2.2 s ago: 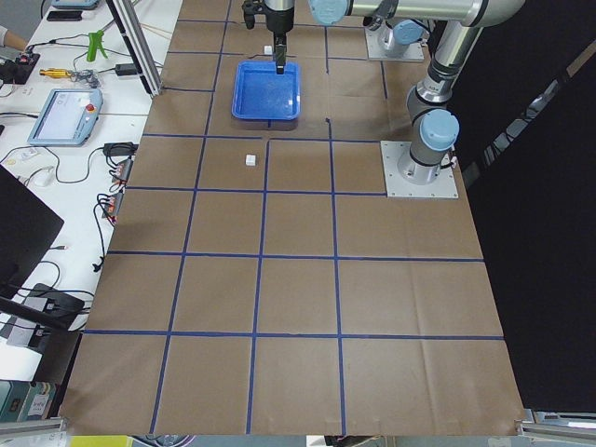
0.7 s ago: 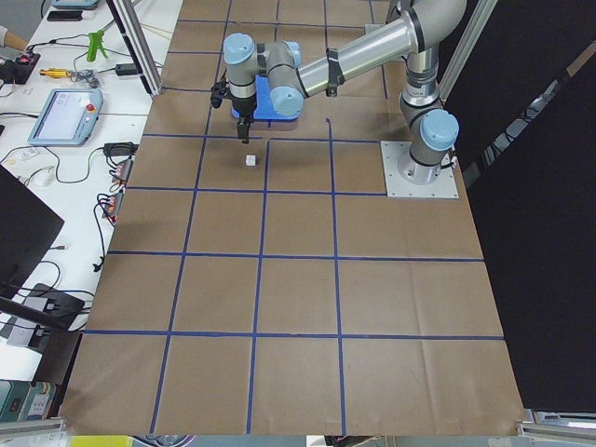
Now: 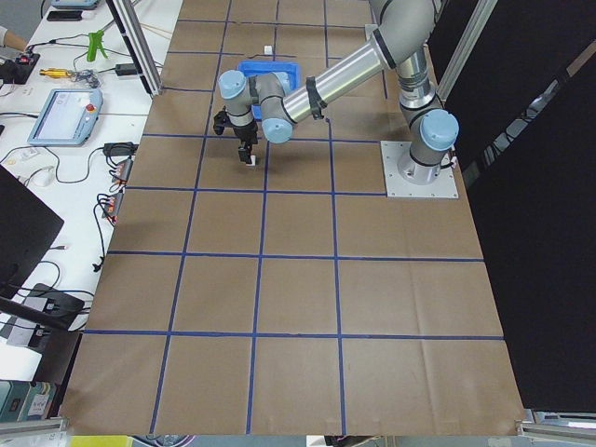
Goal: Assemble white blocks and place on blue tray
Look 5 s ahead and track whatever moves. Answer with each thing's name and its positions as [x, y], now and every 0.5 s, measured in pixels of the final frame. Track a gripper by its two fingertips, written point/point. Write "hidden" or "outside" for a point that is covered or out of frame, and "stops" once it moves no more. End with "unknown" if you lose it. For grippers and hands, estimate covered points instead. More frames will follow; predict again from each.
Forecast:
white block: [250, 160] [250, 160] [252, 153] [256, 130] [260, 106] [266, 92] [270, 90] [271, 93] stops
robot's left gripper: [250, 163]/[255, 144] [252, 167]/[256, 151] [250, 163]/[252, 156] [245, 150]/[249, 144] [252, 112]/[260, 109] [264, 92]/[272, 92] [266, 93]/[274, 93] [268, 96]/[276, 96] [268, 97]/[276, 97] [264, 94]/[280, 94] [264, 74]/[285, 73]
robot's right gripper: outside outside outside [278, 18]/[258, 17] [278, 34]/[259, 33] [278, 43]/[259, 42] [279, 47]/[260, 47] [279, 50]/[261, 50] [273, 52]/[263, 51] stops

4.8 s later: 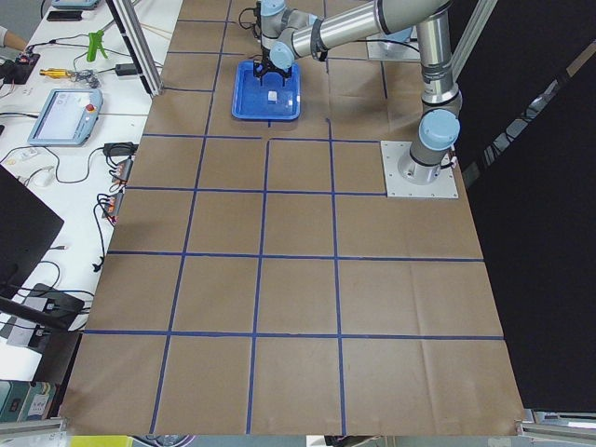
white block: hidden hidden hidden [259, 42] [261, 54] [264, 66] [267, 76] [270, 82] [273, 87] stops
robot's left gripper: [263, 84]/[283, 85] [269, 56]/[291, 55] [285, 39]/[308, 35] [287, 40]/[304, 29] [290, 35]/[290, 18] [288, 39]/[285, 21] [279, 51]/[278, 33] [281, 57]/[281, 38] [285, 56]/[287, 37] [284, 60]/[285, 40] [283, 61]/[285, 41]
robot's right gripper: [271, 51]/[263, 51] [271, 52]/[264, 51] [268, 49]/[261, 48] [263, 42]/[256, 40] [264, 52]/[257, 50] [270, 65]/[262, 64] [271, 79]/[264, 77] [274, 85]/[266, 83] [279, 88]/[271, 87] stops

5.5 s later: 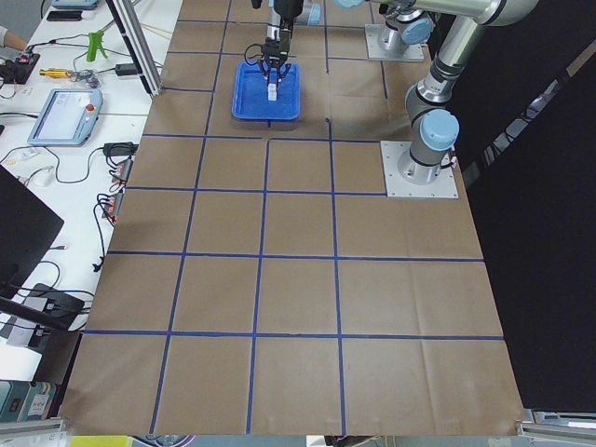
robot's right gripper: [277, 89]/[270, 88] [278, 91]/[270, 89] [278, 92]/[271, 90] [278, 92]/[271, 90] [278, 92]/[271, 91] [278, 92]/[270, 91] [282, 89]/[263, 86] [277, 83]/[258, 78] [276, 61]/[257, 56] [276, 32]/[259, 26] [279, 7]/outside

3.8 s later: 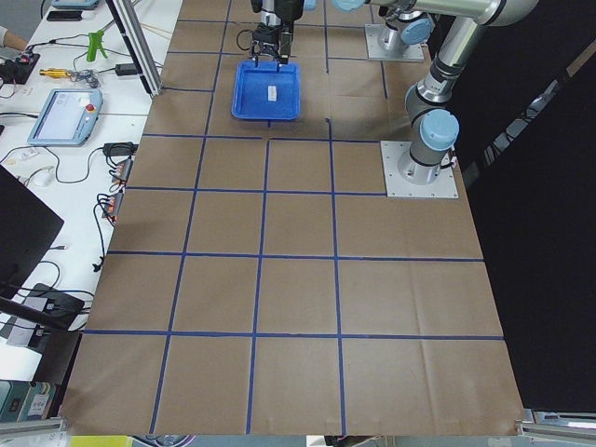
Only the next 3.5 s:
robot's right gripper: [278, 74]/[258, 69] [276, 44]/[257, 39] [278, 19]/[263, 12] outside outside outside outside outside

